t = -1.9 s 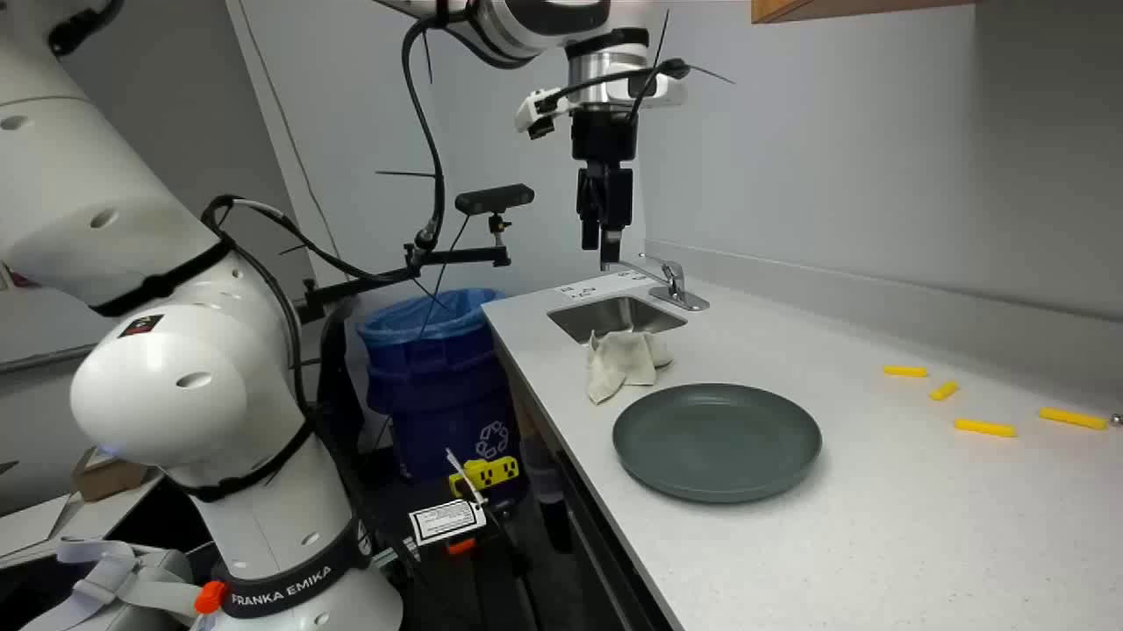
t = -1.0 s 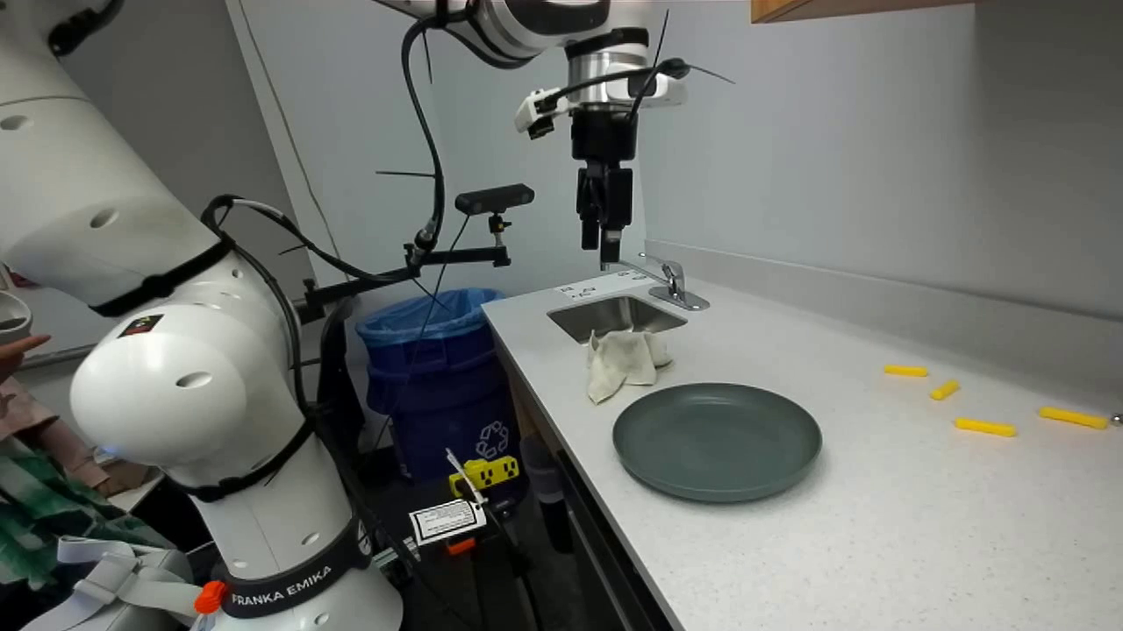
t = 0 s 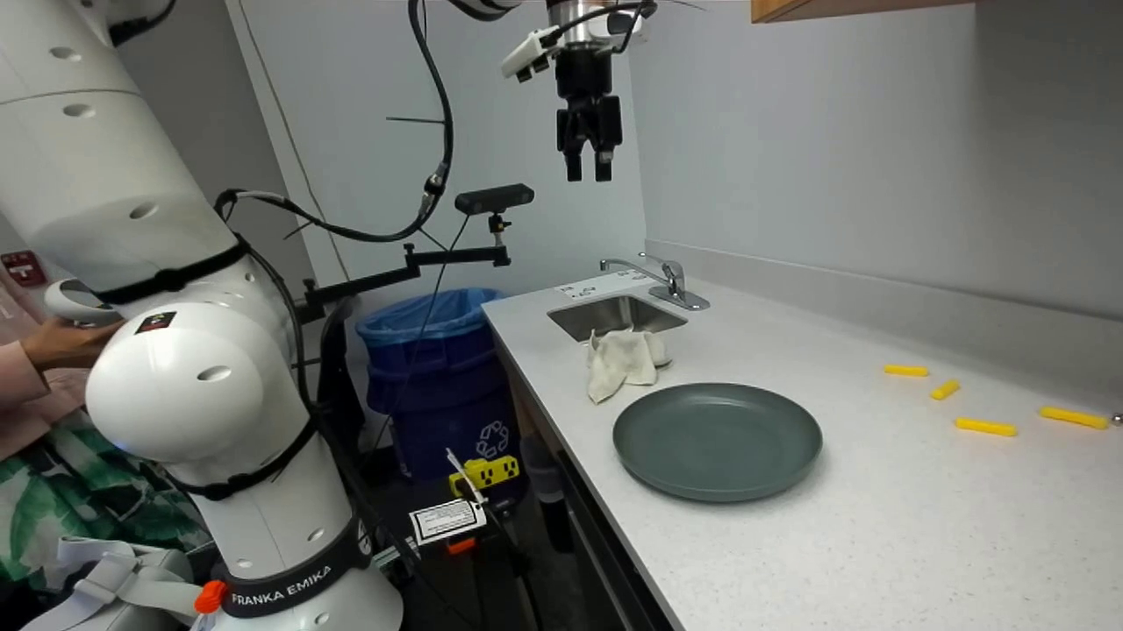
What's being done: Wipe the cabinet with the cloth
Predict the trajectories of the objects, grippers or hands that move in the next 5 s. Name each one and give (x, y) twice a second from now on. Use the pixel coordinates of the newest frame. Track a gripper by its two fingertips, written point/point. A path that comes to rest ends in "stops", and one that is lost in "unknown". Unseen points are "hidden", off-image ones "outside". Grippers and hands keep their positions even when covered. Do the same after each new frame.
off-white cloth: (625, 363) (625, 363) (625, 363) (625, 363) (625, 363) (625, 363) (626, 362) (629, 362) (632, 361) (637, 322) (644, 265)
gripper: (605, 180)/(578, 181) (605, 181)/(579, 182) (621, 218)/(594, 215) (636, 290)/(609, 280) (619, 326)/(591, 316) (640, 347)/(609, 340) (647, 360)/(618, 348) (636, 372)/(615, 362) (642, 358)/(637, 356) (639, 312)/(637, 312) (649, 247)/(646, 247)

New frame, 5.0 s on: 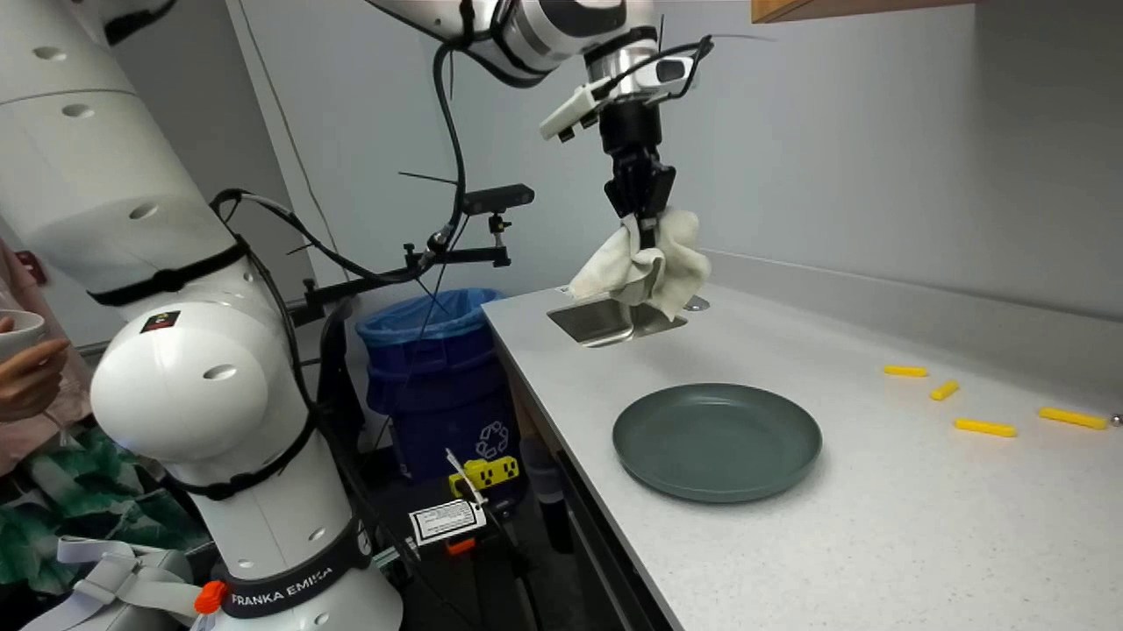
off-white cloth: (644, 265) (647, 264) (673, 253) (695, 229) (705, 154) (715, 79) (758, 35) (771, 9) hidden hidden (770, 18)
gripper: (649, 247)/(646, 247) (648, 250)/(645, 251) (655, 252)/(652, 252) (703, 215)/(700, 215) (702, 141)/(699, 142) (715, 51)/(712, 52) outside outside outside outside outside

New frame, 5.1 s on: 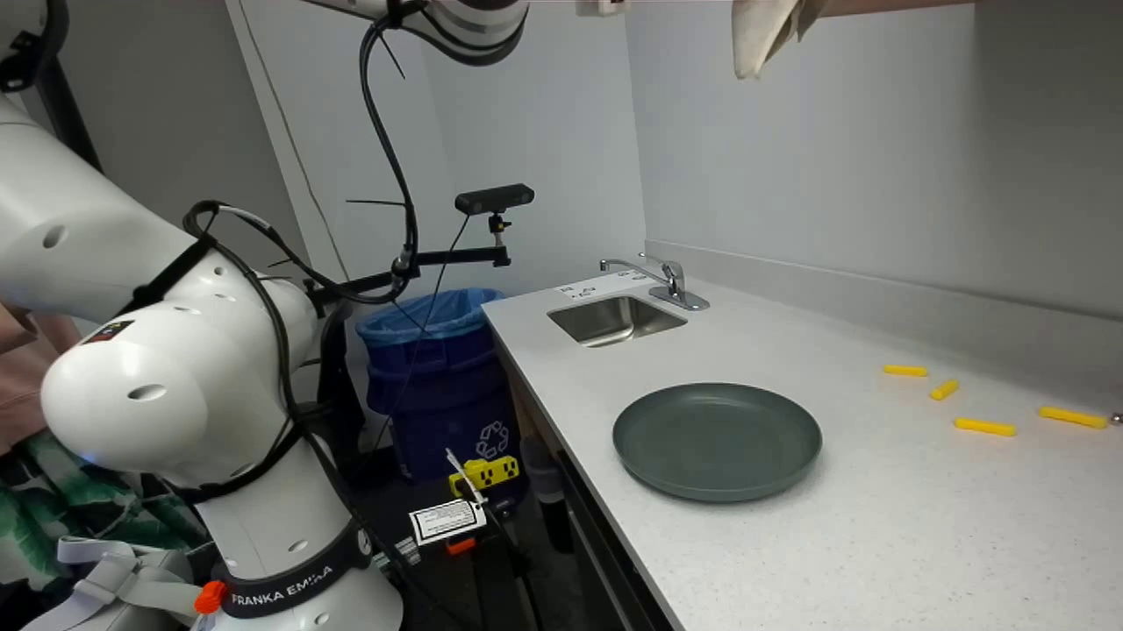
off-white cloth: (770, 18) (760, 50) (765, 14) hidden hidden (784, 30) (765, 99) (750, 69) hidden hidden hidden
gripper: outside (768, 7)/(765, 8) outside outside outside outside (760, 108)/(757, 107) (768, 30)/(766, 31) outside outside outside

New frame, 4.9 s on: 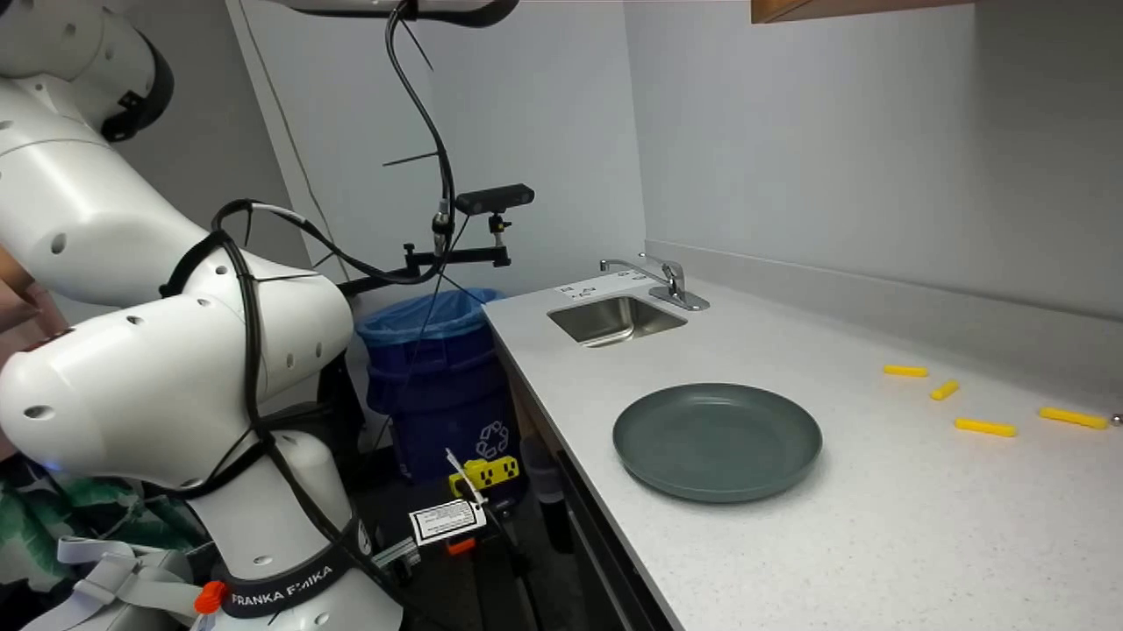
off-white cloth: hidden (686, 30) (715, 179) (729, 303) (700, 328) (669, 301) (645, 295) (648, 344) (647, 372) (646, 382) (646, 382)
gripper: outside outside (757, 179)/(756, 178) (752, 281)/(751, 280) (720, 310)/(719, 308) (685, 280)/(683, 279) (658, 271)/(656, 270) (659, 270)/(649, 267) (672, 257)/(645, 252) (697, 224)/(663, 226) (695, 161)/(659, 179)

